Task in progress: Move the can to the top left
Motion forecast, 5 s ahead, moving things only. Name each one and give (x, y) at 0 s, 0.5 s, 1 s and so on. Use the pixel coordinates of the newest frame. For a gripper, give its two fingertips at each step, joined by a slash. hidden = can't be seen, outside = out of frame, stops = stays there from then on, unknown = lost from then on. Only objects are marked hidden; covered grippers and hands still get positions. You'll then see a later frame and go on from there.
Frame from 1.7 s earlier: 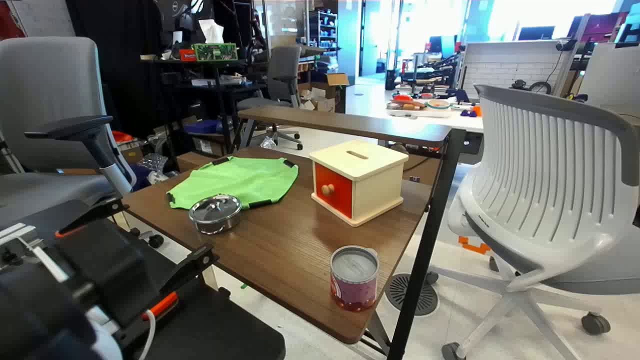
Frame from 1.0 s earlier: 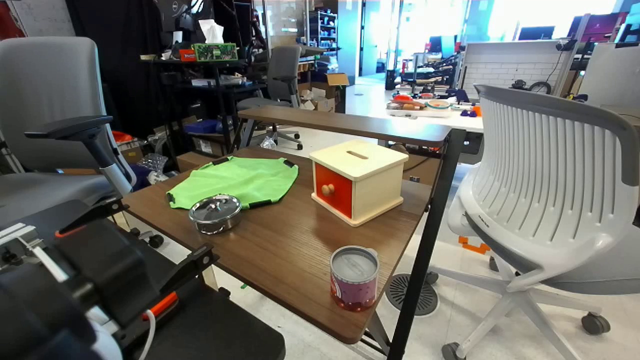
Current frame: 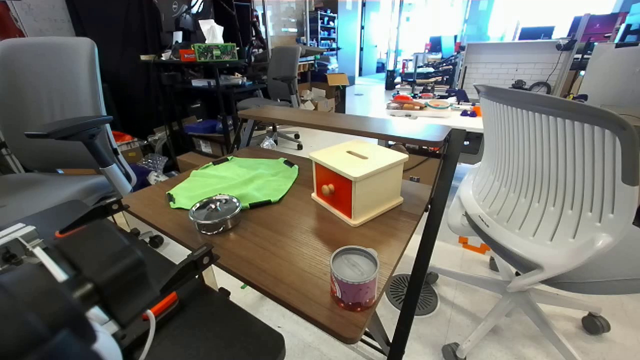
red and purple can: (354, 278) (354, 278) (354, 278) (354, 278) (354, 278) (354, 278) (353, 277) (351, 272) (346, 264) (343, 258) (343, 258)
gripper: outside (166, 13)/(112, 19) (248, 89)/(195, 89) (314, 152)/(257, 141) (357, 230)/(297, 206) (369, 278)/(309, 247) (392, 286)/(332, 259) (393, 267)/(341, 246) (368, 247)/(324, 226) (367, 252)/(322, 228) (367, 259)/(322, 234)

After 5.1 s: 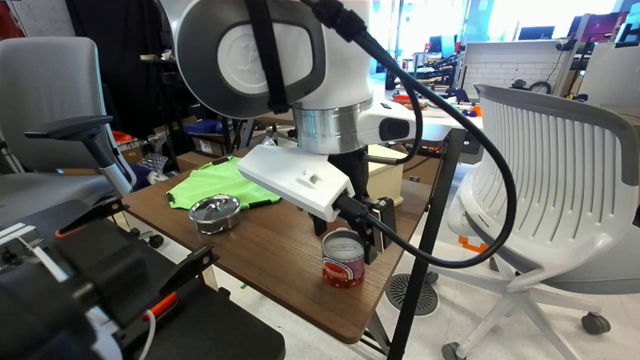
red and purple can: (343, 258) (345, 258) (342, 247) (306, 198) (270, 149) (264, 131) (286, 138) (296, 154) (304, 169) stops
gripper: (368, 260)/(323, 235) (364, 267)/(329, 249) (361, 253)/(327, 237) (321, 195)/(287, 187) (286, 148)/(255, 146) (278, 128)/(251, 128) (298, 136)/(275, 136) (314, 157)/(293, 155) (316, 167)/(296, 165) (319, 170)/(298, 167) (321, 163)/(296, 160)

